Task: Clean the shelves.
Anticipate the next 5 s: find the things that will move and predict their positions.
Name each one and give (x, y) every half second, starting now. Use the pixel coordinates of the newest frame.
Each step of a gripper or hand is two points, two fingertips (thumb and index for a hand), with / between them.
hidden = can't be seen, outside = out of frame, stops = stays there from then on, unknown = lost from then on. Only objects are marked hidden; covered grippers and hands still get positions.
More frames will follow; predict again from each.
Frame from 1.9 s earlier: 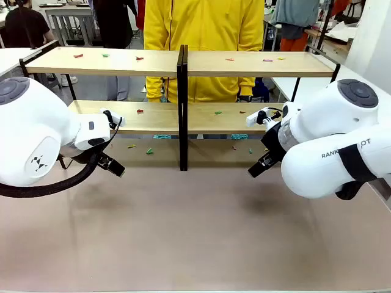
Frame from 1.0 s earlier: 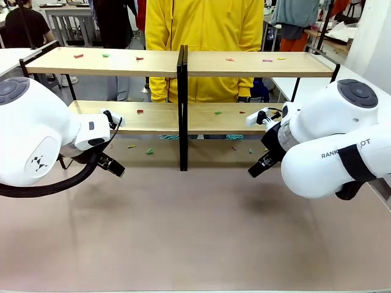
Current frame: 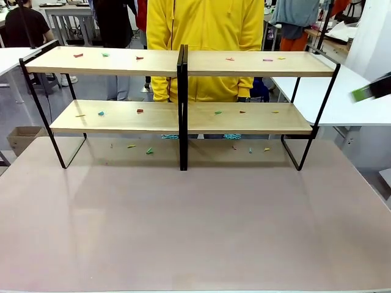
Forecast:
turquoise microfiber duster: (170, 135) (183, 101) (195, 66) (203, 1) hidden hidden hidden (152, 0) (151, 6) (148, 11) (143, 11)
hand on the left: outside outside outside (202, 2)/(193, 8) outside outside outside (171, 1)/(153, 0) (170, 6)/(153, 5) stops
robot's left gripper: outside (0, 122)/outside (2, 119)/outside outside outside outside outside outside outside outside outside
robot's right gripper: (374, 88)/(349, 99) (367, 95)/(342, 106) (366, 94)/(342, 105) (367, 92)/(342, 103) (387, 64)/(363, 70) (388, 61)/(363, 67) (387, 53)/(359, 58) (384, 57)/(356, 61) (382, 59)/(355, 63) (379, 61)/(352, 65) (366, 58)/(341, 59)

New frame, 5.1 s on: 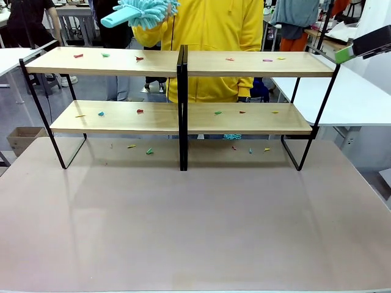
turquoise microfiber duster: (142, 11) (141, 12) (140, 13) (136, 8) (133, 5) (132, 3) stops
hand on the left: (169, 5)/(154, 7) (169, 5)/(153, 8) (168, 4)/(153, 9) (166, 1)/(151, 4) (163, 0)/(149, 2) (162, 0)/(149, 1) (164, 0)/(150, 1) (163, 0)/(150, 1) (164, 0)/(151, 1) stops
robot's left gripper: outside outside outside outside outside outside/(9, 12) outside/(61, 28) outside/(75, 32) outside/(118, 2) outside/(127, 9) outside/(131, 4)
robot's right gripper: (362, 57)/(338, 59) (365, 62)/(340, 65) (371, 62)/(347, 66) stops

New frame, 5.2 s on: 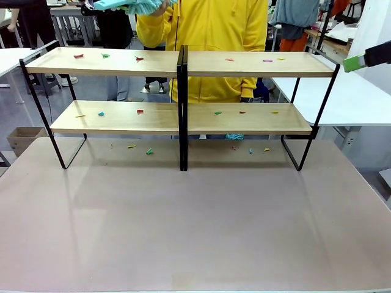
turquoise microfiber duster: (135, 1) (133, 2) (51, 26) (2, 53) (3, 73) (3, 49) hidden hidden hidden hidden (0, 178)
turquoise microfiber duster: (235, 135) (238, 135) (217, 133) (205, 131) hidden hidden (187, 125) (202, 94) (208, 70) (213, 46) (238, 37)
red paper scrap: (230, 60) (230, 60) (230, 60) (230, 60) (230, 60) (230, 60) (230, 60) (230, 60) (230, 60) (230, 60) (254, 61)
hand on the left: (167, 0)/(154, 1) (172, 2)/(162, 5) outside outside (173, 136)/(169, 138) (175, 136)/(170, 138) outside (198, 78)/(193, 84) (208, 52)/(202, 56) (219, 26)/(212, 29) (239, 17)/(232, 23)
hand on the right: outside outside outside (242, 134)/(245, 138) (243, 134)/(246, 138) (233, 134)/(236, 138) outside outside outside outside outside
robot's left gripper: outside/(131, 9) (128, 3)/(127, 8) (0, 67)/(0, 70) outside outside outside outside outside outside outside outside

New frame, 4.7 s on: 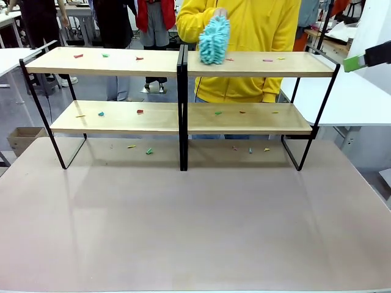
turquoise microfiber duster: hidden (0, 178) (6, 188) (27, 207) (82, 194) (85, 190) (88, 187) (108, 183) (132, 168) (145, 164) (152, 163)
turquoise microfiber duster: (216, 36) (252, 38) (275, 40) (292, 43) (301, 46) (308, 46) (312, 36) (280, 55) (213, 128) hidden hidden
red paper scrap: (230, 60) (271, 61) hidden hidden hidden hidden (339, 163) stops
pink paper scrap: (268, 60) (275, 60) hidden hidden hidden hidden (338, 168) stops
hand on the left: (223, 16)/(216, 18) (249, 18)/(243, 26) (268, 20)/(260, 29) (284, 21)/(276, 32) (290, 24)/(282, 34) (292, 25)/(285, 35) (289, 24)/(283, 34) (260, 50)/(256, 59) (210, 104)/(204, 109) outside outside
robot's left gripper: outside outside outside outside (41, 215)/(41, 214) (63, 211)/(61, 210) (67, 206)/(65, 206) (96, 202)/(92, 203) (128, 183)/(124, 184) (143, 174)/(140, 175) (148, 177)/(144, 178)

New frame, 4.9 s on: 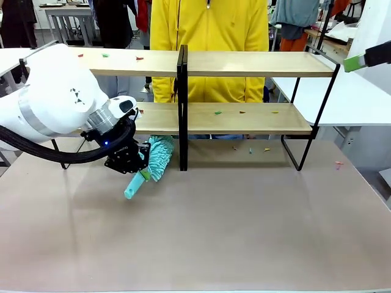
turquoise microfiber duster: (152, 163) (152, 161) (149, 159) (138, 158) (119, 160) (97, 169) (87, 177) (73, 185) (40, 191) (6, 195) (7, 202)
turquoise microfiber duster: hidden hidden (209, 97) (212, 34) (171, 20) (142, 31) (114, 30) (87, 29) (72, 27) (80, 31) (117, 70)
red paper scrap: (78, 56) (78, 56) (78, 56) (78, 56) (78, 56) (78, 56) hidden hidden hidden (68, 154) (68, 154)
green paper scrap: (105, 56) (105, 56) (105, 56) (105, 56) (105, 56) (105, 56) hidden hidden hidden (65, 144) (65, 144)
red paper scrap: (139, 59) (139, 59) (139, 59) (139, 59) (137, 59) (133, 59) hidden hidden hidden (76, 158) (76, 158)
hand on the left: outside outside outside (195, 28)/(189, 35) (170, 9)/(162, 14) (155, 12)/(144, 13) (135, 11)/(123, 11) (115, 11)/(103, 8) (104, 11)/(92, 7) (106, 9)/(93, 5) outside
robot's left gripper: (148, 178)/(145, 179) (149, 178)/(146, 179) (149, 174)/(145, 175) (136, 176)/(133, 177) (117, 174)/(114, 176) (97, 188)/(93, 189) (85, 197)/(81, 198) (65, 210)/(61, 212) (24, 217)/(20, 219) outside outside

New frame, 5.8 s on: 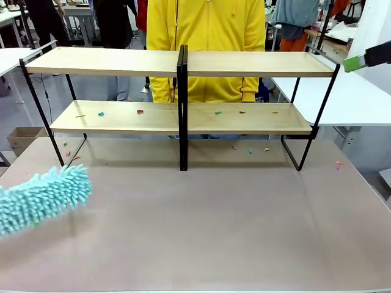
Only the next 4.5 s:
turquoise microfiber duster: (7, 212) hidden hidden hidden hidden (1, 197) (8, 197) (4, 200) (10, 197) (15, 193)
turquoise microfiber duster: (177, 132) (182, 129) (186, 126) (188, 93) (198, 85) (215, 93) (244, 94) (267, 97) (281, 98) (294, 100)
red paper scrap: (243, 112) (243, 112) (243, 112) (243, 112) (243, 112) (243, 112) hidden hidden hidden (310, 155)
green paper scrap: (36, 223) (37, 240) stops
hand on the left: outside outside (175, 100)/(170, 104) (176, 71)/(170, 73) (195, 53)/(188, 57) outside outside (256, 76)/(251, 80) (265, 79)/(260, 84) (275, 82)/(270, 87)

